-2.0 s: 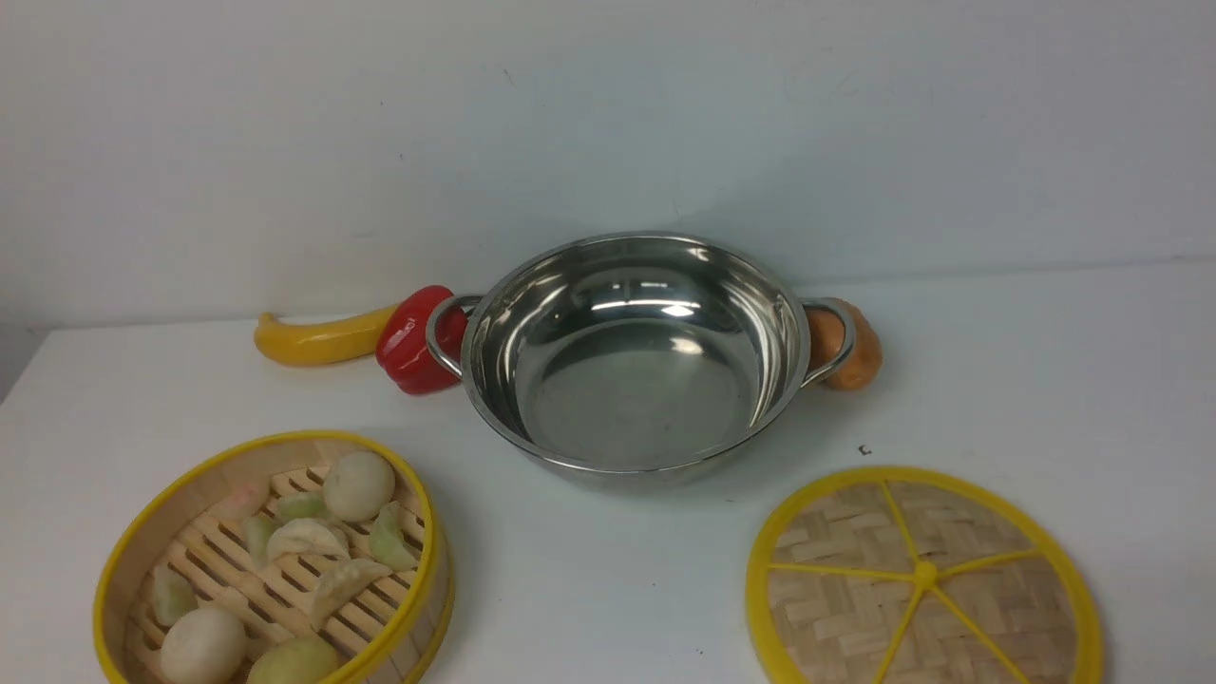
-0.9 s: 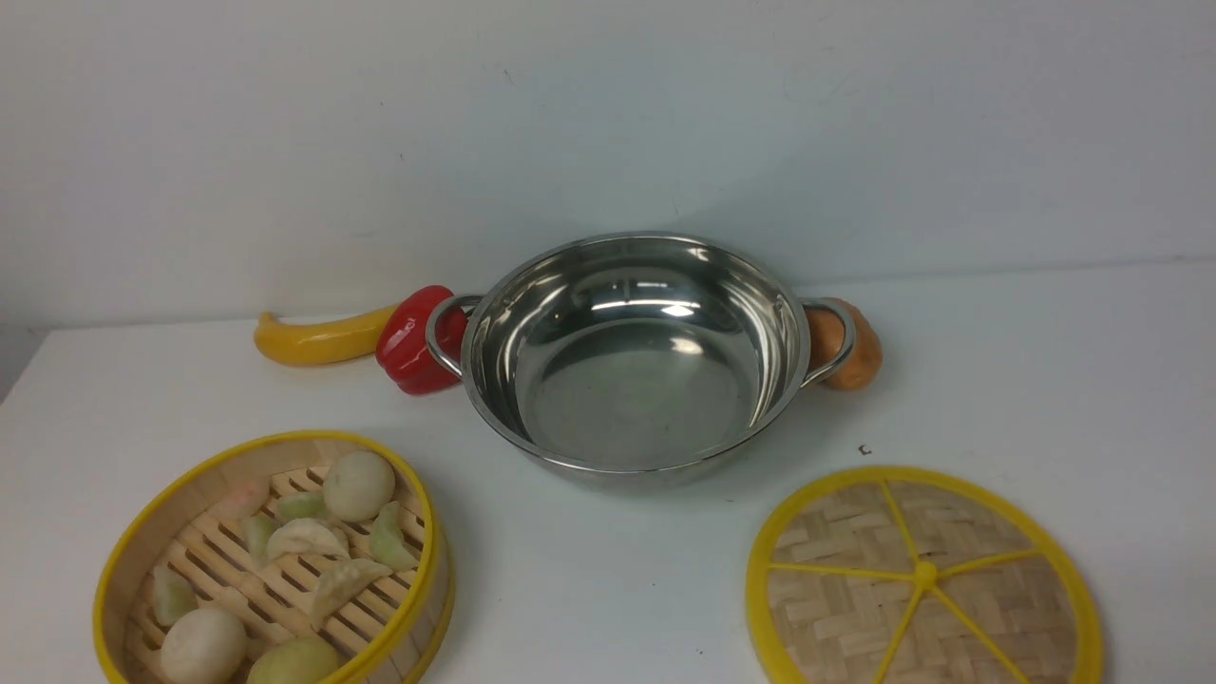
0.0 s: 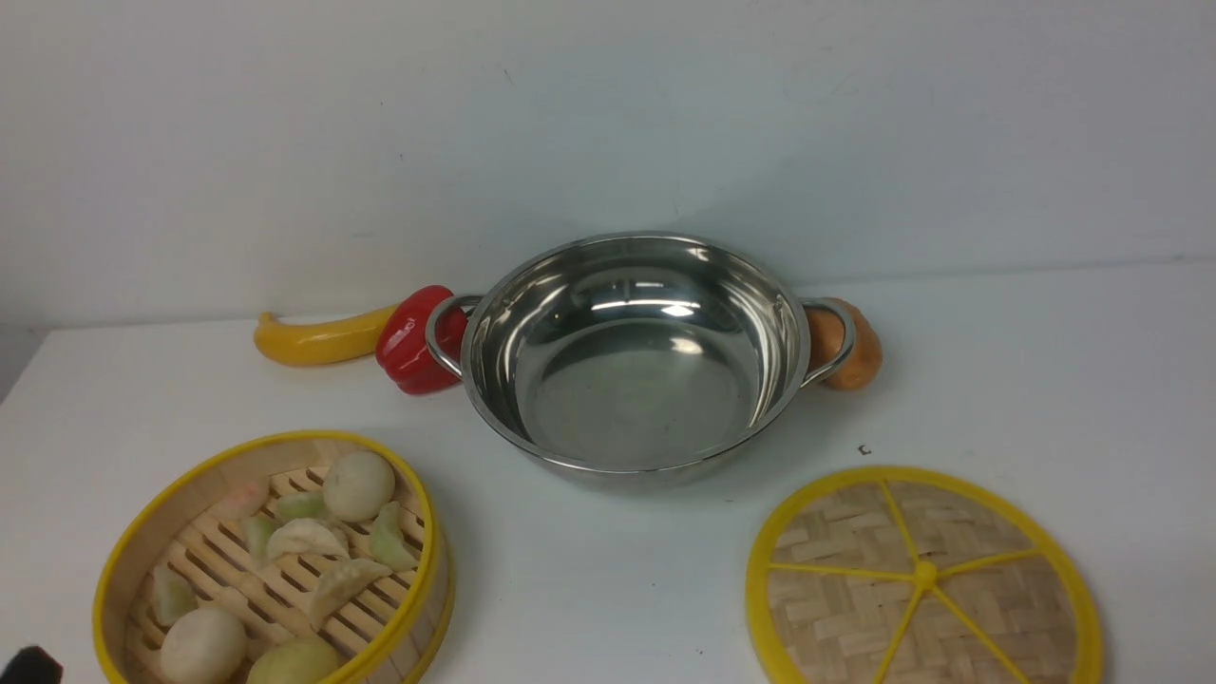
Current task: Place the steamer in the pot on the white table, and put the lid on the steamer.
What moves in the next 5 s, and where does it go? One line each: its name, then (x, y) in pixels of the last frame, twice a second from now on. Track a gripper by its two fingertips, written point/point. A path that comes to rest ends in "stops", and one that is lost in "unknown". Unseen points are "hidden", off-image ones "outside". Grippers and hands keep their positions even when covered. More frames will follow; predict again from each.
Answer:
bamboo steamer with dumplings: (274, 576) (274, 576) (274, 576) (274, 576) (274, 576) (274, 576) (274, 576) (274, 576) (274, 576) (272, 574) (247, 534)
robot's left gripper: outside/(26, 645) outside outside (35, 501)/(85, 493) (7, 506)/(53, 502) (101, 476)/(134, 471) (85, 514)/(128, 508) (92, 528)/(141, 520) (121, 547)/(167, 540) (140, 545)/(153, 543) (139, 547)/(143, 546)

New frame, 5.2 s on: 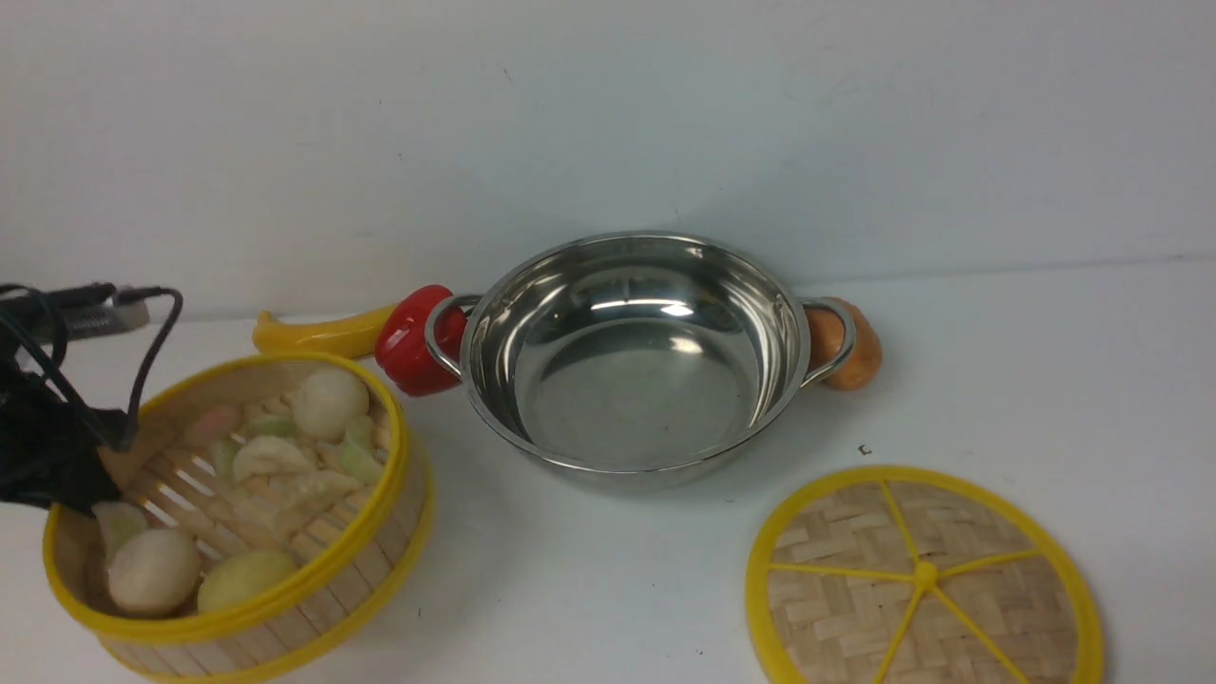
bamboo steamer with dumplings: (237, 519) (332, 389) (446, 364) (559, 338) (628, 325) (632, 331) (633, 345) (632, 358) stops
robot's left gripper: (116, 477)/(120, 476) (218, 320)/(222, 320) (455, 215)/(458, 215) (528, 249)/(532, 249) (527, 250)/(530, 250) (531, 253)/(535, 254) (535, 283)/(539, 283) (528, 289)/(555, 291) (525, 276)/(569, 278) (525, 281)/(569, 283) (530, 301)/(568, 305)

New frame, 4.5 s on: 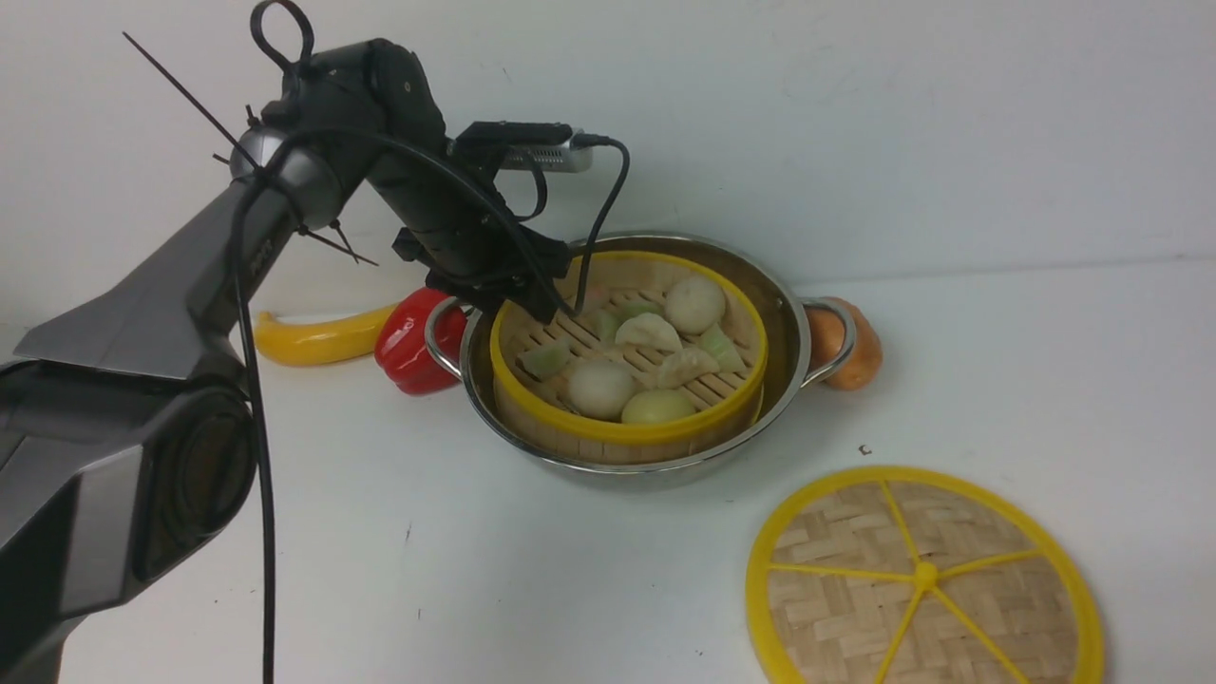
robot's left gripper: (525, 284)/(569, 286) (530, 298)/(568, 302) (500, 144)/(552, 149) outside outside outside (143, 229)/(153, 229) (17, 660)/(32, 656) outside outside outside

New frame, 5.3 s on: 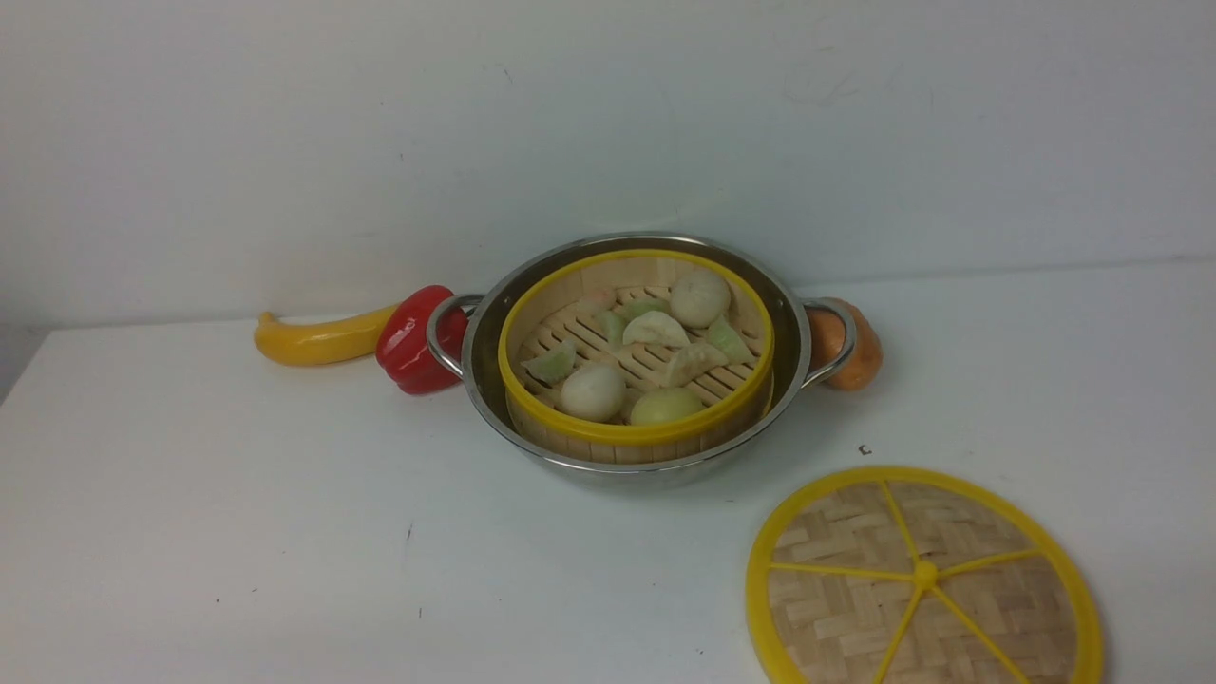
robot's right gripper: outside outside outside outside outside outside outside outside (1121, 576)/(1160, 551) (960, 518)/(1004, 483) (917, 570)/(956, 542)

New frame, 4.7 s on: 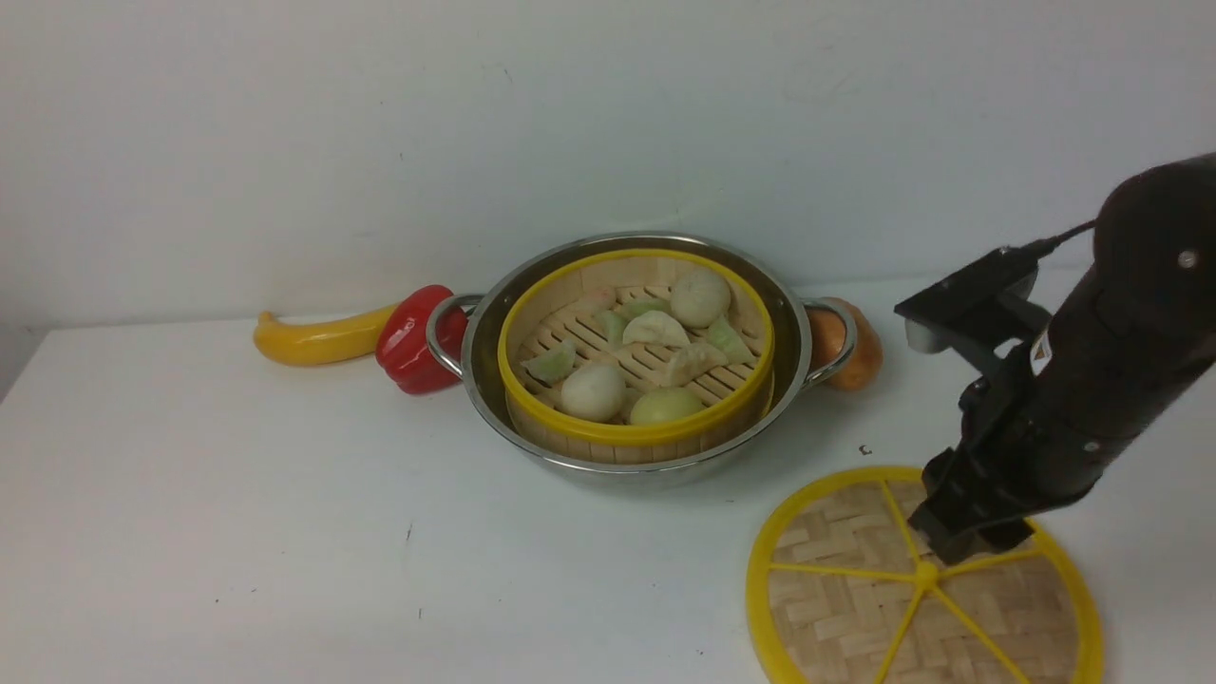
yellow-rimmed woven lid: (923, 595) (923, 595) (931, 596) (906, 476) (844, 323) (694, 215) (660, 293) (642, 296) (641, 303) (640, 313) (638, 323)
robot's right gripper: (943, 546)/(984, 515) (907, 589)/(946, 562) (913, 590)/(936, 573) (973, 548)/(989, 534) (850, 278)/(868, 266) (702, 178)/(718, 167) (667, 267)/(681, 256) (648, 262)/(661, 251) (648, 276)/(662, 265) (645, 290)/(657, 278) (634, 288)/(646, 276)

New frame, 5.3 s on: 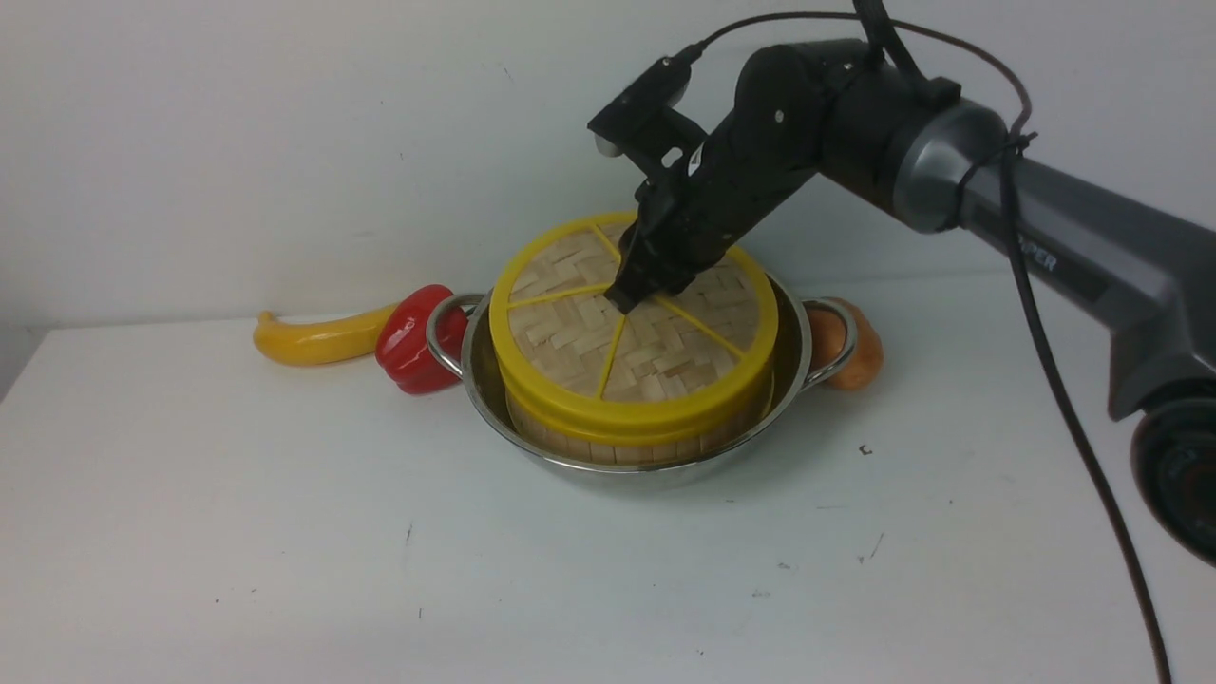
robot's right gripper: (625, 288)/(637, 276) (629, 295)/(641, 283) (623, 296)/(634, 284) (623, 301)/(634, 289) (629, 230)/(672, 183) outside outside outside outside outside outside

